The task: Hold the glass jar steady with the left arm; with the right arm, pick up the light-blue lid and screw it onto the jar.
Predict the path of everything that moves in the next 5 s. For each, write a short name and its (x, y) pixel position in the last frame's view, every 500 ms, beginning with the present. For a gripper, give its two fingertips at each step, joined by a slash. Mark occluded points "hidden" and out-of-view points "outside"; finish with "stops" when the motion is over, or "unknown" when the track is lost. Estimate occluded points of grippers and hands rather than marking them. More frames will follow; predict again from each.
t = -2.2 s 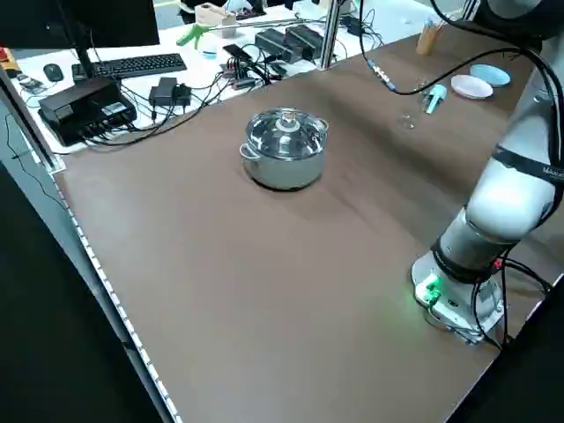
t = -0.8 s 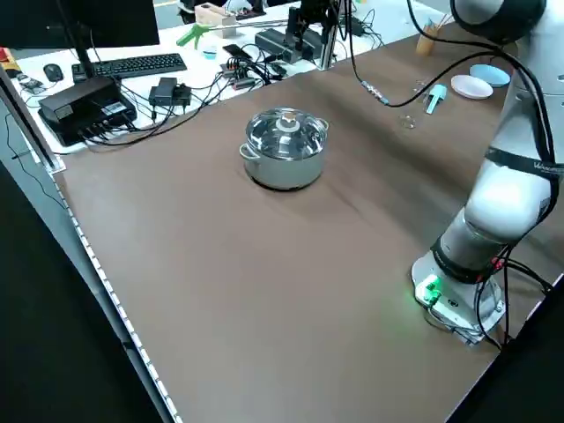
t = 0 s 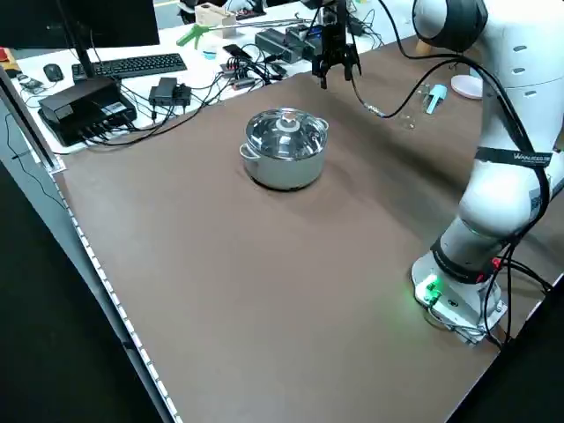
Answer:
left gripper: (323, 88)/(349, 79) (334, 84)/(360, 77) (345, 80)/(371, 74) (359, 77)/(382, 75) (377, 77)/(394, 84) (388, 85)/(405, 96) (391, 94)/(408, 108) (395, 101)/(411, 118) (398, 103)/(415, 120) stops

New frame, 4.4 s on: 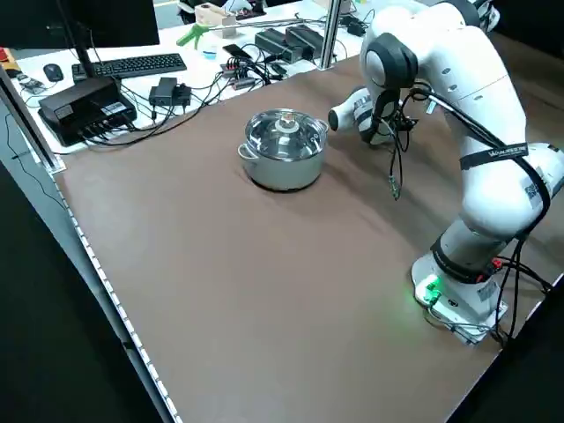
left gripper: (400, 105)/(418, 123) (401, 105)/(418, 123) (402, 105)/(419, 123) (403, 103)/(419, 121) (405, 100)/(421, 118) (406, 99)/(422, 115) (407, 99)/(422, 113) stops
right gripper: (442, 78)/(465, 85) (441, 80)/(464, 87) (440, 83)/(463, 90) (438, 84)/(460, 91) (439, 82)/(457, 89) (440, 76)/(455, 83) (440, 68)/(455, 74) (441, 60)/(455, 65) (436, 56)/(451, 61) (432, 53)/(446, 58) (428, 51)/(442, 56)

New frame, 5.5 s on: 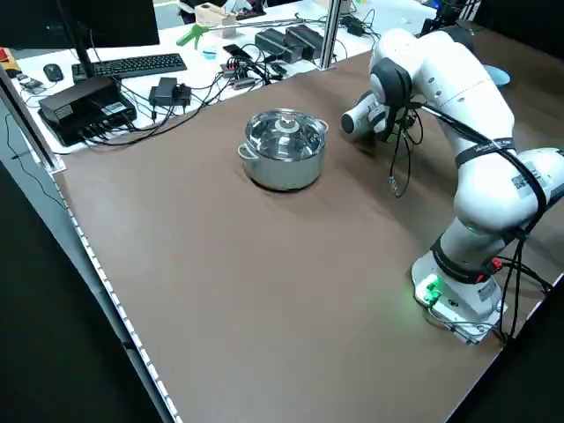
right gripper: (424, 55)/(438, 60) (421, 58)/(435, 63) (419, 62)/(433, 67) (417, 64)/(431, 70) (416, 67)/(430, 72) (415, 72)/(429, 77) (413, 77)/(427, 82) stops

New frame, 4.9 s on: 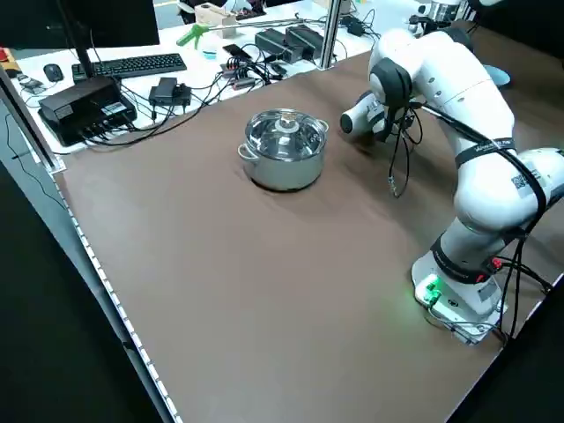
right gripper: (412, 80)/(426, 85) (412, 80)/(426, 85) (412, 80)/(426, 85) (412, 80)/(426, 84) (411, 81)/(426, 82) (411, 83)/(425, 80) (412, 84)/(424, 78) (414, 84)/(423, 77) stops

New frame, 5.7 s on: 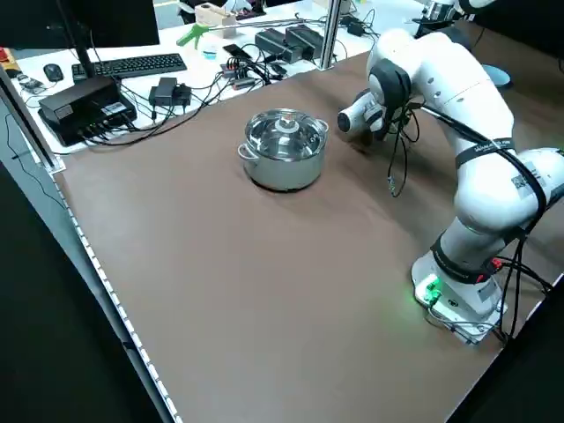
left gripper: (404, 96)/(417, 107) (404, 96)/(417, 107) (402, 95)/(418, 107) (400, 93)/(419, 108) (398, 92)/(419, 108) (397, 90)/(418, 108) (395, 90)/(416, 107) (393, 89)/(414, 107) (388, 90)/(408, 108) (378, 88)/(396, 105) (369, 83)/(387, 98)
right gripper: (412, 85)/(418, 75) (412, 85)/(418, 75) (411, 85)/(418, 72) (412, 78)/(424, 62) (417, 54)/(437, 46) (421, 38)/(445, 34) outside outside outside outside outside

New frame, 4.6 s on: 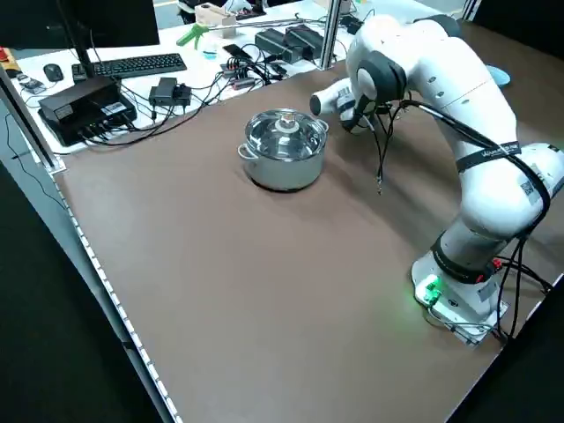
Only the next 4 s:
left gripper: (376, 88)/(394, 105) (367, 82)/(385, 97) (359, 78)/(380, 88) (350, 75)/(375, 79) (341, 71)/(371, 70) (324, 68)/(354, 66) (305, 66)/(334, 63) (293, 53)/(322, 49) (290, 29)/(318, 25)

